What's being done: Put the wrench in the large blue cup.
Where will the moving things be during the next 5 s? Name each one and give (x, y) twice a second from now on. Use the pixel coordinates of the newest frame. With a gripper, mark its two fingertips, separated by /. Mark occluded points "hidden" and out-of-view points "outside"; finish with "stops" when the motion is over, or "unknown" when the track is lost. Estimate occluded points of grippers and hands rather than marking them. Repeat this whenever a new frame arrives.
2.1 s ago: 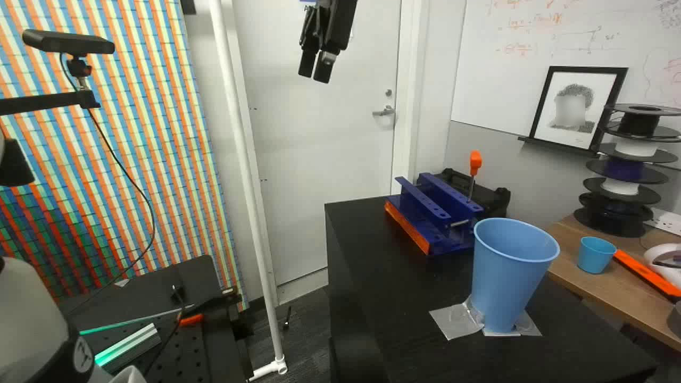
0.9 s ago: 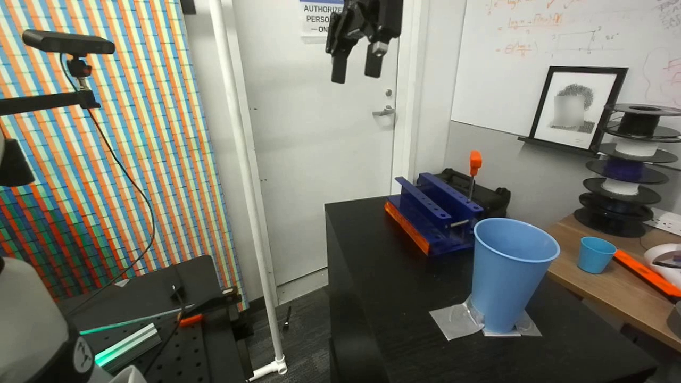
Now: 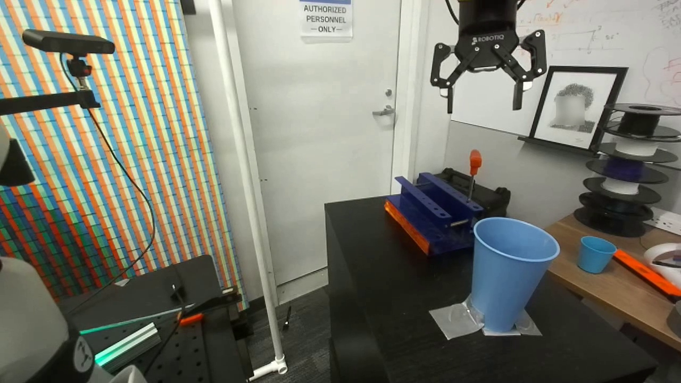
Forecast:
gripper: (515, 110)/(452, 115) (519, 144)/(469, 145) (502, 154)/(458, 155) (494, 156)/(473, 158) (502, 156)/(467, 158) (499, 153)/(448, 155) (471, 139)/(425, 136) (458, 138)/(421, 130) (479, 159)/(451, 141) (494, 162)/(481, 140) (508, 167)/(509, 152)

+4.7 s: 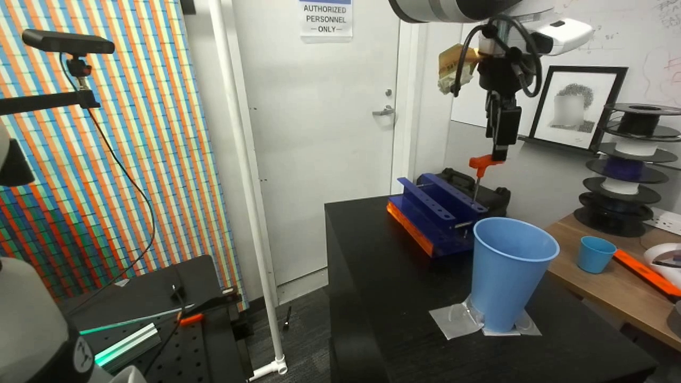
orange T-handle hex wrench: (481, 178) (474, 179) (472, 178) (471, 178) (469, 178) (469, 178) (469, 178) (469, 178) (469, 172) (464, 139) (459, 94)
gripper: (498, 162)/(491, 140) (512, 169)/(517, 150) (503, 148)/(516, 126) (442, 133)/(449, 118) (422, 136)/(421, 129) (467, 147)/(450, 144) (481, 156)/(462, 146) (476, 178)/(463, 165) (478, 173)/(474, 169) (475, 138)/(471, 135) (467, 85)/(464, 83)

